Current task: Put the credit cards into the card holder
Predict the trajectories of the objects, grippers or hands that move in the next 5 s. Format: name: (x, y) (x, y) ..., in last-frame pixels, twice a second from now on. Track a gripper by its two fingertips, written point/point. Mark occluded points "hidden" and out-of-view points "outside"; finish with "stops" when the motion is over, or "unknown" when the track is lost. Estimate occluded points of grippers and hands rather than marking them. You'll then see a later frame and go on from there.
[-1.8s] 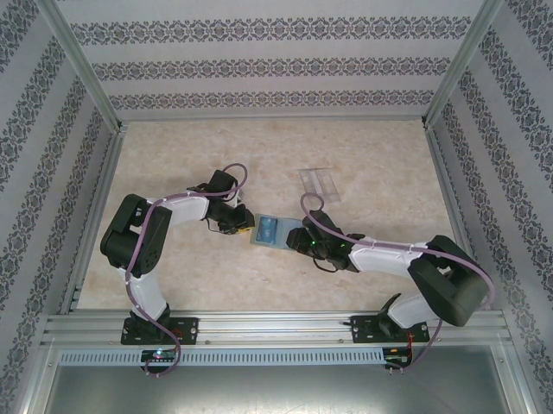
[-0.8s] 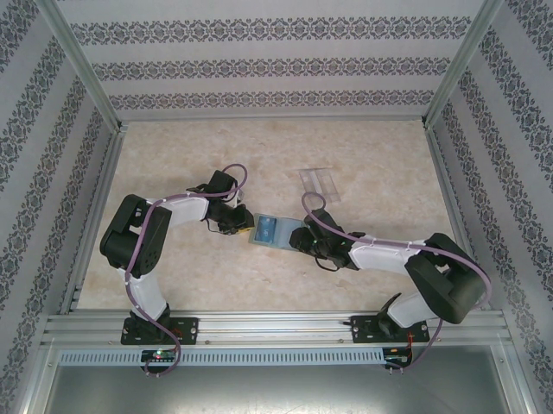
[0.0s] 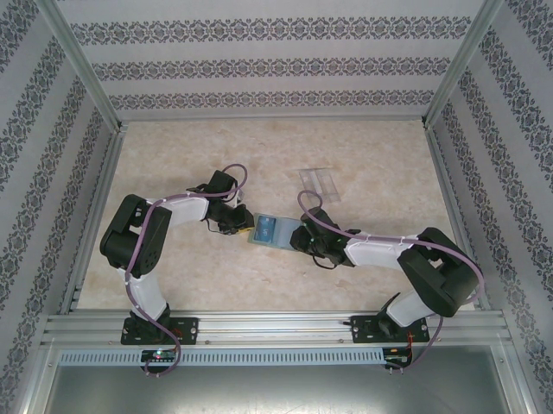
robot's left gripper: (250, 229)/(254, 227) (250, 229)/(254, 227) (250, 229)/(254, 227) (250, 229)/(254, 227) (250, 229)/(254, 227) (250, 229)/(254, 227) (250, 229)/(254, 227) (244, 228)/(251, 225) (235, 228)/(243, 224) (241, 226)/(252, 222) (243, 225)/(253, 221)
robot's right gripper: (294, 239)/(299, 241) (292, 237)/(301, 241) (292, 237)/(298, 239) (290, 238)/(296, 240) (286, 235)/(294, 238) (283, 233)/(290, 236) (275, 227)/(283, 231) (264, 223)/(273, 227) (257, 220)/(266, 224) (295, 185)/(306, 189) (306, 176)/(325, 175)

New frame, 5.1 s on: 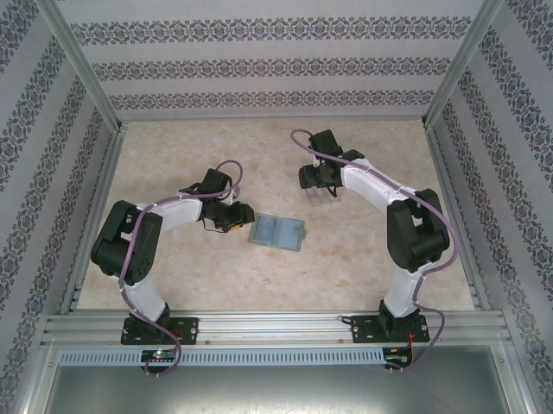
blue credit card: (321, 184) (321, 184) (322, 184) (322, 184) (323, 180) (324, 176) (310, 173) hidden hidden hidden (279, 203)
robot's left gripper: (242, 225)/(253, 221) (243, 224)/(253, 220) (242, 225)/(253, 221) (243, 223)/(254, 219) (243, 223)/(254, 219) (244, 221)/(255, 216) (251, 192)/(266, 179) (259, 193)/(272, 176) (264, 198)/(273, 186) (273, 193)/(273, 193) (276, 195)/(276, 195)
robot's right gripper: (306, 180)/(324, 178) (316, 180)/(332, 178) (322, 178)/(336, 175) (324, 176)/(331, 174) (325, 176)/(326, 176) (325, 166)/(326, 166) (315, 167)/(315, 167) (283, 202)/(284, 202) (275, 195)/(275, 195) (267, 208)/(279, 194) (306, 199)/(319, 191)

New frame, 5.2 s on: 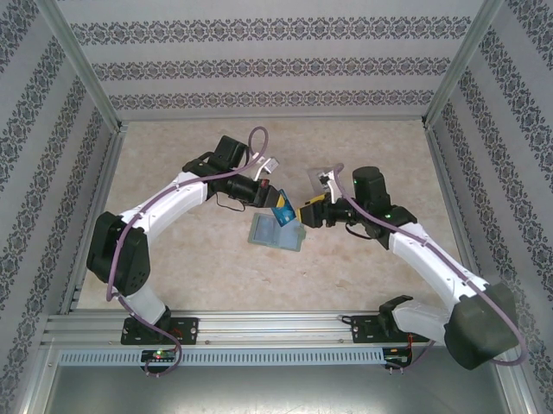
blue credit card: (283, 208) (284, 211) (288, 215) (292, 223) (284, 227) (278, 227) (275, 228) (269, 229) (264, 228) stops
robot's left gripper: (283, 204)/(283, 204) (285, 207)/(285, 207) (279, 205)/(284, 206) (241, 213)/(253, 209) (243, 225)/(254, 223) (243, 229)/(253, 226) (243, 229)/(253, 227) stops
robot's right gripper: (296, 212)/(306, 205) (290, 216)/(294, 214) (290, 212)/(290, 212) (296, 226)/(296, 226) (285, 232)/(286, 232) (280, 229)/(280, 229) (279, 231)/(280, 231) (273, 233)/(274, 233) (268, 232)/(268, 233) (265, 232)/(265, 232) (264, 231)/(271, 234)

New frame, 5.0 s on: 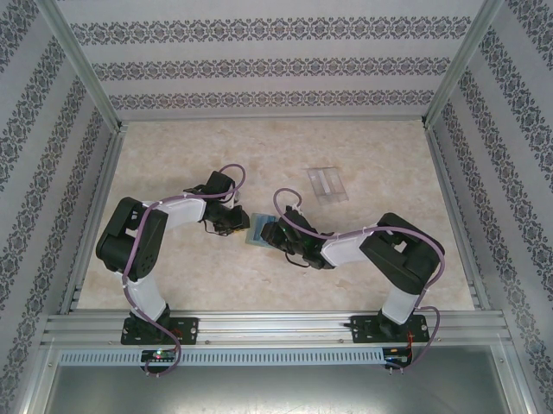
robot's right gripper: (264, 231)/(271, 234) (262, 230)/(272, 234) (267, 231)/(278, 234) (263, 233)/(274, 234) (261, 235)/(271, 235) (261, 225)/(275, 224) (263, 225)/(275, 224) (266, 223)/(270, 223) (267, 222)/(271, 223) (268, 219)/(278, 221) (279, 233)/(287, 234)

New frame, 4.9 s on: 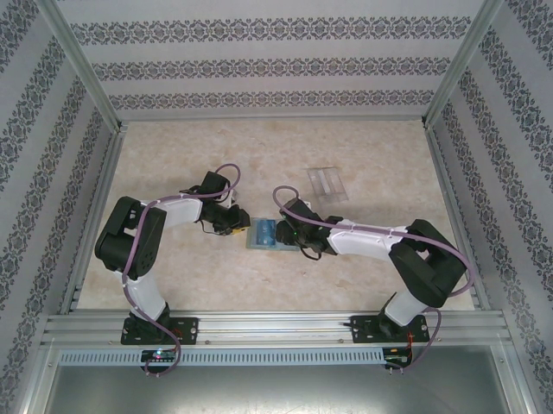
green card holder: (273, 234) (272, 234) (271, 234) (271, 234) (271, 234) (270, 234) (270, 234) (270, 234) (269, 234) (268, 235) (265, 242)
blue credit card: (266, 232) (265, 231) (265, 231) (267, 231) (267, 232) (263, 231) (262, 231) (261, 231) (259, 232) (258, 233) (255, 236)
robot's right gripper: (280, 232)/(291, 233) (269, 235)/(277, 236) (264, 232)/(269, 233) (262, 231)/(273, 232) (264, 230)/(276, 231) (258, 232)/(269, 233) (255, 225)/(267, 227) (259, 230)/(273, 232) (259, 234)/(271, 235) (255, 235)/(267, 235) (251, 241)/(263, 241)

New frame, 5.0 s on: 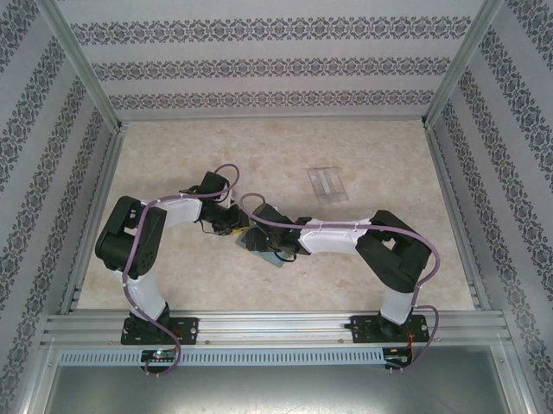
robot's right gripper: (250, 241)/(263, 240) (260, 240)/(274, 242) (270, 249)/(284, 254) (272, 249)/(286, 256) (276, 251)/(289, 258) (274, 250)/(286, 256) (272, 251)/(286, 256) (277, 250)/(292, 256) (273, 251)/(287, 256) (269, 249)/(282, 254) (250, 239)/(264, 243)

